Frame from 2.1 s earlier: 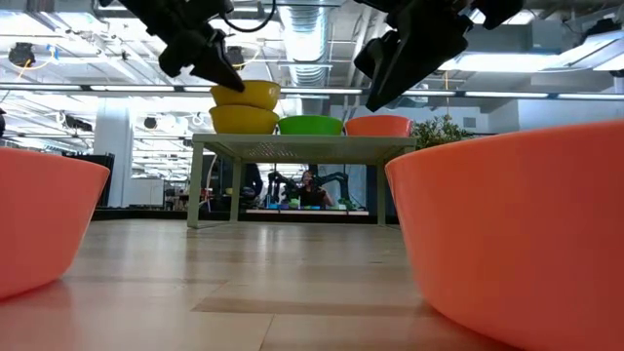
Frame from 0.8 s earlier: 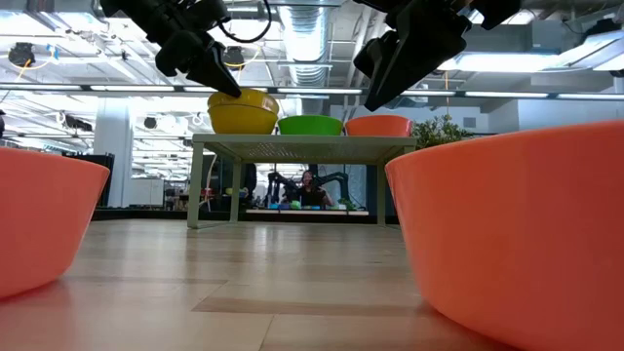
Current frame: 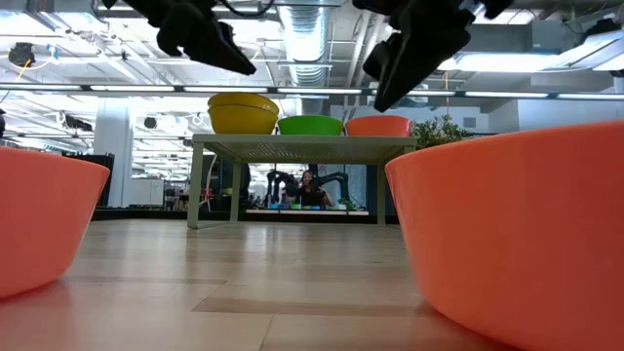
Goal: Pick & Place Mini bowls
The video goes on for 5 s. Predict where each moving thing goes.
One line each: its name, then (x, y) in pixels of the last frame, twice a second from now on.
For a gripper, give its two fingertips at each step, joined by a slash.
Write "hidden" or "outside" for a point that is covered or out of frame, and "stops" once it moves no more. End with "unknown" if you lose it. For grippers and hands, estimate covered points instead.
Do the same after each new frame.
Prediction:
robot's left gripper: (253, 70)/(249, 71) (249, 40)/(240, 37) (237, 59)/(226, 56) (233, 74)/(222, 72) (235, 71)/(225, 69) (235, 70)/(225, 68) (235, 70)/(225, 68) (236, 69)/(226, 67) (238, 67)/(228, 65) (236, 67)/(227, 63) (219, 51)/(205, 43)
robot's right gripper: (388, 99)/(379, 108) (484, 128)/(481, 135) (542, 123)/(533, 126) (594, 112)/(584, 115) (586, 133)/(593, 140) (603, 178)/(616, 181) (588, 199)/(599, 202) (582, 206)/(592, 208) (594, 223)/(594, 223) (460, 79)/(460, 79) (349, 32)/(349, 32)

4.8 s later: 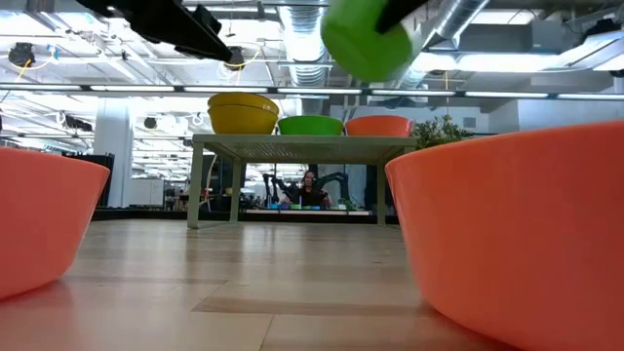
green mini bowl: (369, 36) (326, 53) (321, 97) (314, 106) (311, 122) stops
robot's left gripper: (227, 57)/(215, 51) (215, 47)/(200, 39) stops
robot's right gripper: (377, 34)/(376, 34) (337, 58)/(337, 58) (334, 104)/(334, 104) (330, 116)/(330, 116) (334, 117)/(331, 114) (322, 93)/(319, 90) (337, 56)/(333, 56) (365, 56)/(360, 59) (397, 82)/(391, 87) (454, 98)/(441, 108) (474, 134)/(465, 147)

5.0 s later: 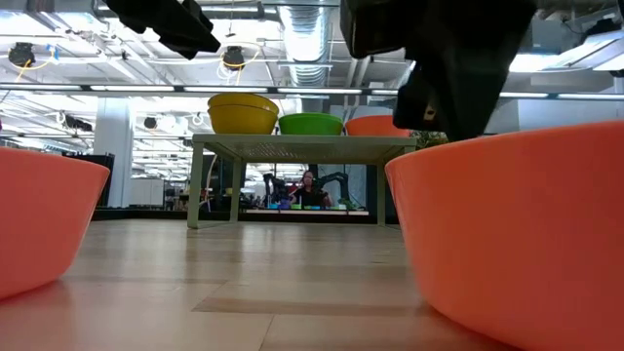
orange mini bowl: (556, 237) (556, 237) (556, 237) (542, 186) (514, 103) (449, 71) (396, 87) (381, 91) (382, 95) (382, 101) (381, 118)
robot's left gripper: (215, 48)/(202, 37) (216, 47)/(202, 37) (219, 41)/(204, 33) (221, 40)/(206, 32) (223, 37)/(207, 30) (223, 37)/(208, 30) (228, 28)/(213, 20) (233, 19)/(219, 10) stops
robot's right gripper: (474, 134)/(465, 147) (468, 113)/(459, 131) (469, 179)/(459, 199) (478, 212)/(474, 215) (427, 116)/(427, 117) (416, 75)/(416, 75) (398, 69)/(398, 69) (401, 97)/(401, 97) (395, 96)/(395, 96) (395, 98)/(395, 98) (392, 113)/(394, 114)

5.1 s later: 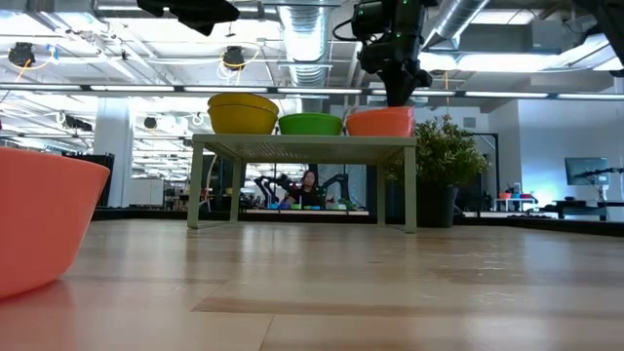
green mini bowl: hidden hidden hidden hidden hidden hidden hidden hidden (145, 9) (266, 33) (306, 36)
orange mini bowl: (15, 220) (15, 220) (15, 220) (15, 220) (15, 220) (15, 220) (20, 221) (41, 224) stops
robot's left gripper: (235, 15)/(221, 6) (235, 16)/(221, 6) (234, 17)/(221, 5) (194, 4)/outside (56, 91)/(28, 66) outside outside outside (188, 4)/(187, 3) (265, 36)/(265, 36) (295, 44)/(295, 44)
robot's right gripper: (392, 113)/(394, 114) (397, 108)/(400, 109) (396, 78)/(397, 80) (399, 57)/(396, 62) (414, 90)/(409, 96) (419, 95)/(412, 100) stops

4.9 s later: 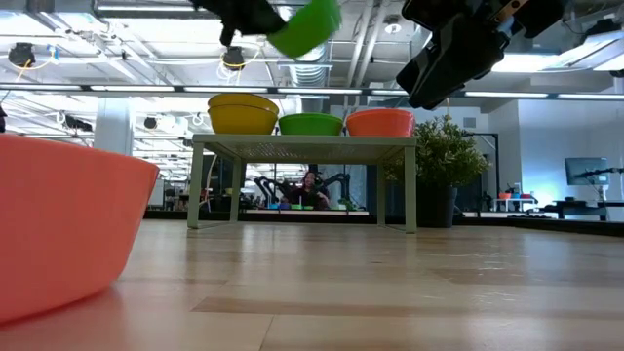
green mini bowl: (304, 26) (314, 77) (306, 86) (309, 107) (310, 112) (311, 117) (310, 117) (310, 117) (310, 116) stops
robot's left gripper: (290, 33)/(290, 32) (295, 76)/(295, 76) (290, 87)/(290, 87) (292, 107)/(293, 107) (292, 107)/(294, 107) (291, 108)/(295, 105) (293, 107)/(293, 106) (292, 107)/(294, 106) (293, 107)/(294, 106) (299, 102)/(300, 102) (298, 103)/(300, 101)

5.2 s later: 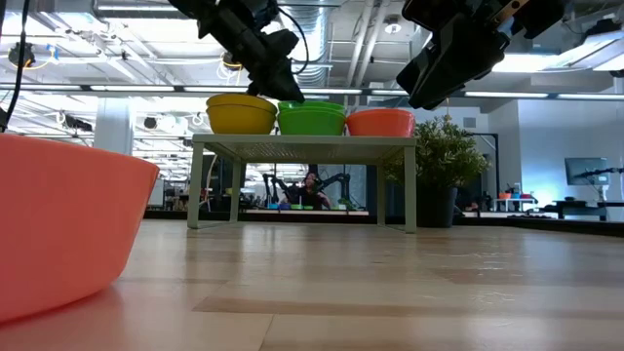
green mini bowl: (311, 116) (313, 98) (311, 104) (310, 110) stops
robot's left gripper: (298, 104)/(301, 101) (303, 97)/(303, 97) (296, 110)/(296, 110) (301, 105)/(302, 103) (293, 48)/(294, 43) (248, 34)/(244, 28) (210, 28)/(201, 21) (212, 27)/(203, 20) (214, 24)/(205, 17) (220, 8)/(211, 1) outside
robot's right gripper: (419, 96)/(413, 102) (419, 96)/(413, 102) (420, 97)/(413, 102) (419, 96)/(412, 101) (407, 84)/(401, 89) (419, 92)/(413, 99) (531, 89)/(519, 101) outside outside outside (395, 129)/(395, 130)

